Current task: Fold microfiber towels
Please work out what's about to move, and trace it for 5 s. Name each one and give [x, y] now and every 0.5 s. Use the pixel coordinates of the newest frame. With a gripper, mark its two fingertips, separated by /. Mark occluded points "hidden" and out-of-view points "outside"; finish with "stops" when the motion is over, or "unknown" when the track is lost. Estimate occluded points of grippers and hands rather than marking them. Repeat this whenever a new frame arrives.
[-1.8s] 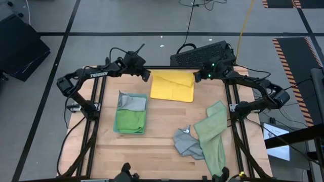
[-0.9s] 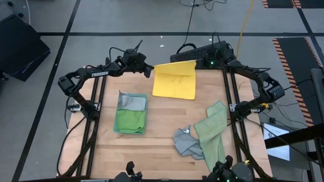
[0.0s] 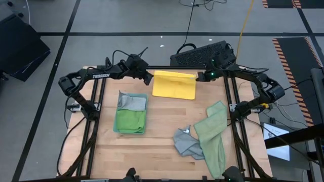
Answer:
robot's left gripper: [153, 75]/[153, 76] [153, 79]/[153, 79] [154, 83]/[154, 83] [153, 86]/[153, 86] [154, 89]/[155, 91] [152, 78]/[154, 79] [152, 81]/[154, 82] [158, 90]/[159, 92] [159, 93]/[161, 94] [160, 96]/[162, 97] [163, 95]/[165, 97]
robot's right gripper: [196, 80]/[196, 80] [198, 90]/[198, 90] [199, 92]/[199, 92] [197, 94]/[198, 94] [196, 95]/[198, 94] [192, 96]/[194, 96] [192, 79]/[195, 79] [191, 75]/[196, 76] [193, 76]/[198, 75] [194, 79]/[196, 78] [198, 86]/[198, 86]

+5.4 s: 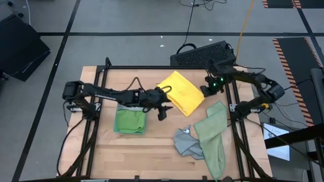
robot's left gripper: [172, 101]/[173, 107] [179, 112]/[177, 120] [182, 117]/[178, 123] [183, 118]/[179, 123] [180, 121]/[178, 123] [182, 121]/[182, 121] [187, 115]/[187, 115] [187, 112]/[187, 112] [188, 112]/[188, 112] [187, 112]/[187, 121] [186, 108]/[186, 116]
robot's right gripper: [204, 96]/[204, 96] [202, 106]/[203, 106] [201, 105]/[205, 105] [201, 105]/[206, 105] [201, 106]/[205, 106] [204, 105]/[208, 103] [195, 110]/[196, 105] [188, 115]/[189, 109] [186, 113]/[186, 113] stops

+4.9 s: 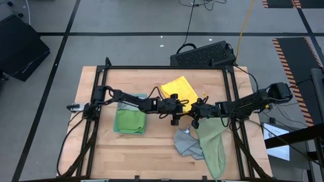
yellow microfiber towel: [180, 96] [180, 96] [180, 96] [180, 96] [180, 98] [180, 103] [180, 103] [180, 103] [181, 105] [183, 109] [184, 114]
robot's left gripper: [186, 107]/[186, 114] [188, 110]/[187, 115] [187, 111]/[187, 115] [186, 114]/[186, 114] [187, 117]/[187, 118] [186, 114]/[186, 114] [186, 108]/[186, 108] [186, 107]/[186, 107] [184, 107]/[184, 107] [179, 108]/[179, 108] [178, 113]/[178, 113]
robot's right gripper: [185, 113]/[185, 113] [185, 114]/[185, 114] [185, 114]/[185, 114] [186, 114]/[186, 114] [188, 118]/[189, 115] [201, 119]/[202, 114] [200, 121]/[200, 114] [200, 121]/[201, 117] [201, 119]/[201, 117] [200, 122]/[200, 122] [202, 131]/[202, 131]

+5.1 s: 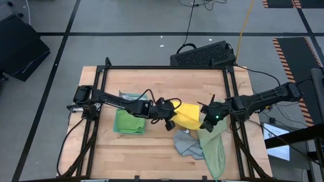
robot's left gripper: [177, 113]/[177, 113] [170, 111]/[170, 111] [171, 113]/[171, 113] [172, 105]/[172, 105] [173, 108]/[173, 108] [173, 99]/[173, 99] [175, 99]/[175, 99] [174, 99]/[175, 100] [171, 92]/[174, 95] [177, 105]/[178, 107] [175, 122]/[175, 123]
robot's right gripper: [200, 129]/[200, 129] [194, 123]/[194, 123] [197, 119]/[197, 119] [197, 113]/[197, 113] [197, 114]/[197, 114] [196, 110]/[196, 110] [197, 109]/[197, 109] [197, 106]/[198, 105] [194, 107]/[196, 103] [189, 113]/[190, 111] [187, 111]/[187, 111]

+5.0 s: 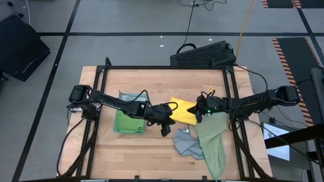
yellow microfiber towel: [182, 111] [182, 110] [181, 111] [182, 110] [182, 110] [182, 110] [182, 110] [182, 108] [183, 107] [182, 106] [180, 103]
robot's left gripper: [175, 122]/[175, 123] [176, 114]/[177, 115] [172, 112]/[173, 113] [170, 111]/[170, 112] [166, 108]/[169, 110] [163, 112]/[169, 112] [165, 115]/[169, 115] [167, 113]/[168, 113] [168, 105]/[168, 105] [168, 102]/[168, 102] [167, 97]/[167, 98]
robot's right gripper: [187, 111]/[187, 111] [186, 109]/[186, 109] [186, 111]/[186, 111] [189, 113]/[189, 113] [194, 113]/[194, 113] [194, 113]/[194, 113] [194, 113]/[194, 113] [193, 109]/[193, 109] [189, 97]/[190, 96] [181, 89]/[184, 88] [180, 92]/[185, 90]

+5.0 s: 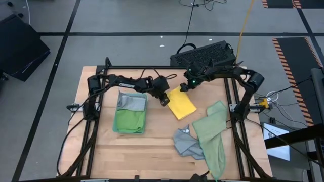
yellow microfiber towel: [180, 103] [179, 103] [179, 102] [185, 108] [184, 104] [185, 109] [187, 110] [188, 103] [188, 104] [190, 106] [191, 107]
robot's left gripper: [167, 97]/[167, 98] [166, 97]/[166, 97] [168, 93]/[168, 94] [178, 95]/[178, 96] [179, 92]/[179, 92] [180, 99]/[180, 99] [182, 104]/[182, 104] [181, 93]/[181, 93] [182, 96]/[182, 96] [182, 98]/[182, 98] [184, 101]/[184, 101]
robot's right gripper: [180, 92]/[185, 90] [178, 92]/[181, 90] [181, 90]/[181, 90] [192, 96]/[192, 96] [193, 94]/[193, 94] [194, 100]/[194, 100] [193, 98]/[193, 98] [196, 92]/[196, 92] [197, 92]/[197, 92] [196, 95]/[197, 94] [197, 99]/[200, 96]

